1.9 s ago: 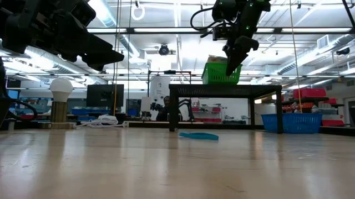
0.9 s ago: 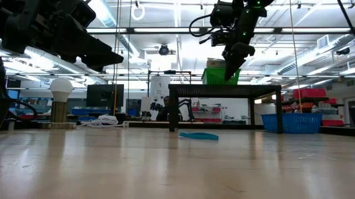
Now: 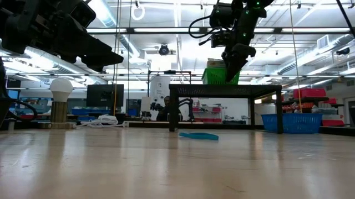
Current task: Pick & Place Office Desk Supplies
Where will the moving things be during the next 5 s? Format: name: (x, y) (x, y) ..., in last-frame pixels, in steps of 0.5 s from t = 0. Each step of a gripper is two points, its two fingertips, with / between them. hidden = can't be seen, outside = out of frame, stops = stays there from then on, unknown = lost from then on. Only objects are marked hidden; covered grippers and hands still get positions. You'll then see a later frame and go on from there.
robot's right gripper: (227, 81)/(225, 81) (227, 80)/(224, 79) (222, 68)/(220, 67) (238, 46)/(234, 48) (275, 56)/(270, 57) (281, 68)/(273, 74) (236, 76)/(232, 82) (213, 102)/(214, 104) (207, 116)/(208, 117) (210, 137)/(211, 136) (212, 144)/(212, 144)

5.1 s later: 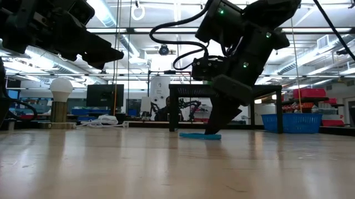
blue rubber band: (200, 136) (200, 100) (205, 57) (218, 37) (243, 50) (267, 62) (282, 75) (285, 89) (286, 94) hidden hidden
robot's right gripper: (213, 143)/(213, 143) (206, 94)/(206, 94) (193, 54)/(193, 54) (219, 33)/(219, 33) (243, 46)/(243, 46) (272, 54)/(272, 54) (284, 75)/(284, 75) (285, 89)/(285, 89) (282, 92)/(286, 91) (279, 89)/(288, 86) (278, 90)/(289, 87)

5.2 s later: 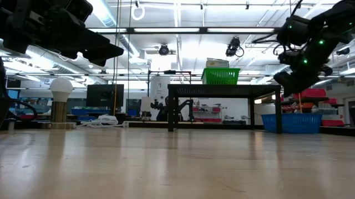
blue plastic basket: (292, 123) (292, 123) (292, 123) (292, 123) (292, 123) (292, 123) (292, 123) (293, 123) (296, 123) (300, 123) (305, 123)
robot's right gripper: (282, 96)/(292, 93) (283, 77)/(292, 76) (322, 85)/(319, 85) (308, 100)/(302, 99) (298, 104)/(293, 102) (304, 111)/(299, 110) (305, 117)/(298, 115) (304, 117)/(298, 115) (304, 116)/(302, 116) (312, 114)/(312, 114) (314, 113)/(311, 113)

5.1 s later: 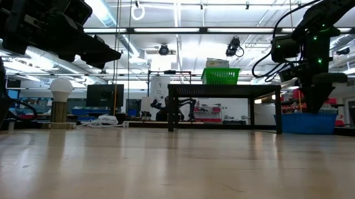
blue plastic basket: (306, 123) (305, 123) (304, 121) (303, 114) (302, 107) (296, 83) (282, 74) (271, 74) (262, 76) (259, 77) (259, 75)
robot's right gripper: (314, 114)/(311, 113) (318, 120)/(312, 117) (314, 117)/(314, 117) (314, 110)/(314, 110) (313, 106)/(313, 106) (301, 81)/(301, 81) (289, 64)/(289, 64) (279, 73)/(279, 73) (268, 69)/(268, 69) (261, 75)/(261, 75) (263, 68)/(263, 68)

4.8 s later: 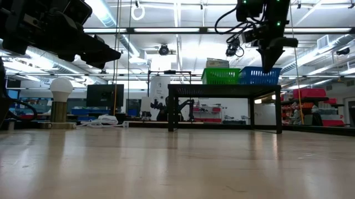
robot's left gripper: (119, 56)/(103, 48) (119, 56)/(103, 48) (119, 56)/(103, 48) (119, 56)/(103, 48) (119, 56)/(103, 48) (119, 56)/(103, 48) (125, 36)/(114, 29) (102, 41)/(89, 31) (24, 79)/outside outside outside
robot's right gripper: (264, 74)/(264, 74) (263, 65)/(262, 65) (263, 72)/(263, 72) (262, 74)/(262, 74) (261, 74)/(259, 73) (263, 73)/(258, 72) (233, 17)/(230, 21) outside outside outside outside

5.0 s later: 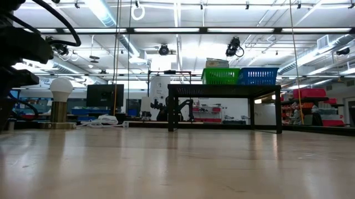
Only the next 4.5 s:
black plastic basket with colorful supplies: (4, 113) (22, 113) (40, 112) (91, 118) (123, 120) stops
robot's left gripper: outside outside (54, 110)/(53, 110) (105, 114)/(105, 114) (129, 114)/(128, 114) (134, 110)/(131, 112) (136, 100)/(132, 99) (129, 93)/(120, 90) (129, 98)/(122, 97) (122, 114)/(116, 118)

